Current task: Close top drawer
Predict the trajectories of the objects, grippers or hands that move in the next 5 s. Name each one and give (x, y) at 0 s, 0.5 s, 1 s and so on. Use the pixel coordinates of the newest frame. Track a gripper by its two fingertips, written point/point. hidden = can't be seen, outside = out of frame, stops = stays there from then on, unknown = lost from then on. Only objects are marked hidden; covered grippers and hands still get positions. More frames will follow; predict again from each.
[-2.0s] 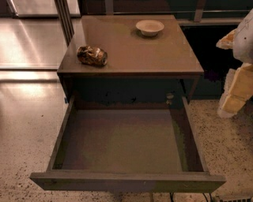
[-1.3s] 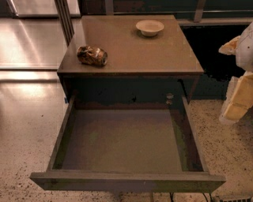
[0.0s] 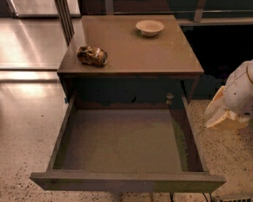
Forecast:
robot gripper: (205, 114)/(206, 126) (201, 135)/(202, 139) (189, 163)/(189, 167) (180, 175)/(181, 179) (170, 184)/(172, 188) (161, 193)/(162, 195) (152, 200)/(153, 200) (146, 200)/(147, 200) (138, 199)/(139, 200) (137, 196)/(138, 199) (134, 188)/(134, 192)

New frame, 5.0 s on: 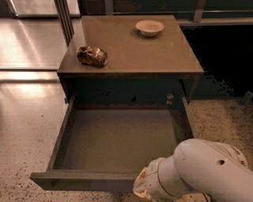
gray top drawer: (128, 143) (128, 139) (128, 138) (128, 131) (128, 129) (128, 125) (128, 115) (128, 114) (128, 109) (128, 104) (128, 101)
robot gripper: (134, 188)/(134, 192) (130, 182)/(131, 186) (129, 181)/(130, 184) (127, 172)/(128, 176) (127, 170)/(128, 173) (129, 162)/(129, 165) (130, 146)/(131, 150) (130, 145)/(131, 148) (134, 139)/(135, 142) (135, 133)/(136, 136) (132, 129)/(132, 131)

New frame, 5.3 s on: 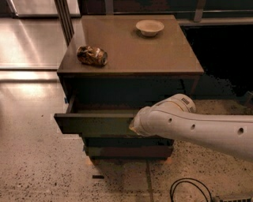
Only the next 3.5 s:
gray top drawer: (128, 99) (128, 97) (128, 92) (128, 92) (128, 92) (128, 88) (128, 85) (128, 85)
robot gripper: (129, 125)/(130, 128) (129, 122)/(130, 124) (130, 110)/(131, 113) (129, 111)/(130, 114) (128, 112)/(128, 115) (129, 109)/(130, 112) (132, 104)/(133, 107) (132, 104)/(133, 107)

